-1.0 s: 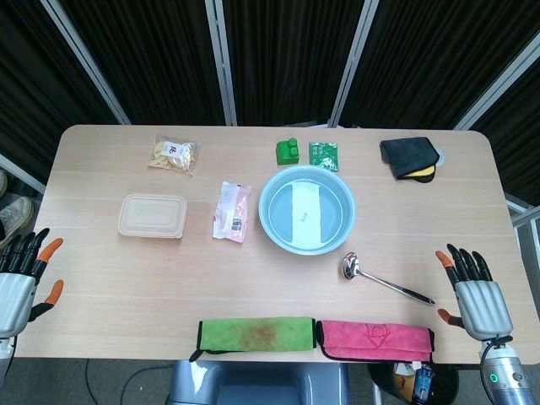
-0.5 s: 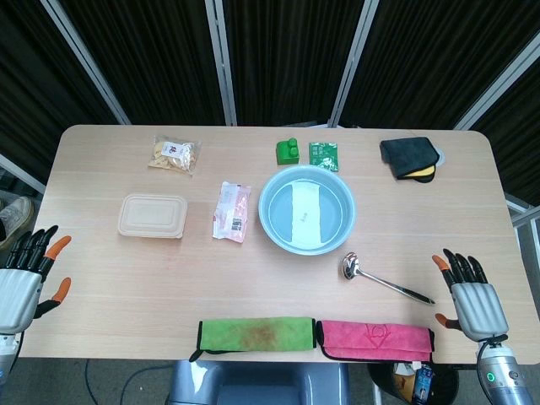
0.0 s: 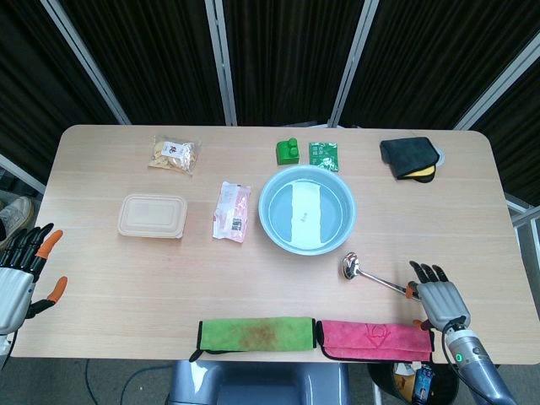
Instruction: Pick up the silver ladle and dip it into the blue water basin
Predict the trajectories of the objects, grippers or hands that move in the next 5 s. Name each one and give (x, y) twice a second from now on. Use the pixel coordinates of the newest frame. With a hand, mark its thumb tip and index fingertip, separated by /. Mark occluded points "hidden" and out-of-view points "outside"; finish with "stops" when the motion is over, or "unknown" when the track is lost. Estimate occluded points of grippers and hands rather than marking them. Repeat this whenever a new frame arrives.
silver ladle: (386, 282) (386, 282) (386, 282) (386, 282) (386, 282) (386, 282) (386, 282) (385, 285) (382, 295) (383, 301) (391, 293)
left robot hand: (64, 278)/(61, 232) (57, 276)/(52, 231) (65, 276)/(61, 232) (67, 278)/(66, 233) (65, 277)/(62, 232) (63, 274)/(60, 230) (60, 273)/(55, 228) (57, 275)/(52, 229) (55, 276)/(49, 231) stops
right robot hand: (414, 321)/(408, 295) (413, 303)/(409, 281) (415, 297)/(413, 281) (411, 295)/(410, 281) (404, 296)/(401, 282) (399, 294)/(397, 280) (397, 294)/(394, 280) (395, 293)/(393, 282) (396, 295)/(395, 287) (400, 302)/(398, 295) (412, 301)/(409, 295)

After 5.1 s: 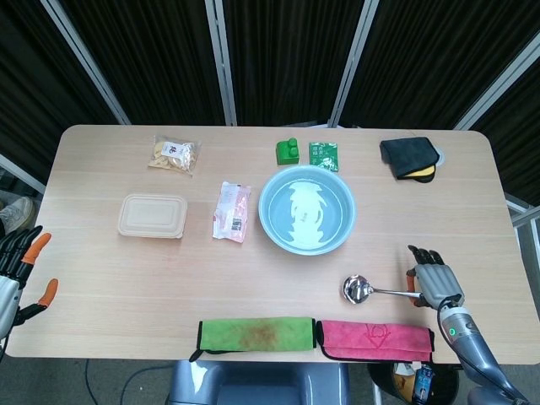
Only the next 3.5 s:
silver ladle: (392, 292) (399, 280) (397, 258) (370, 236) (353, 231) (343, 232) (338, 231) (329, 225)
left robot hand: (55, 280)/(49, 235) (58, 281)/(55, 235) (54, 278)/(49, 232) (48, 273)/(40, 227) (50, 267)/(42, 222) (48, 263)/(39, 217) (42, 262)/(32, 215) (38, 262)/(27, 215)
right robot hand: (414, 301)/(411, 294) (420, 290)/(417, 283) (418, 267)/(416, 260) (388, 243)/(385, 235) (367, 235)/(364, 228) (356, 234)/(354, 227) (352, 235)/(350, 228) (346, 230)/(343, 223)

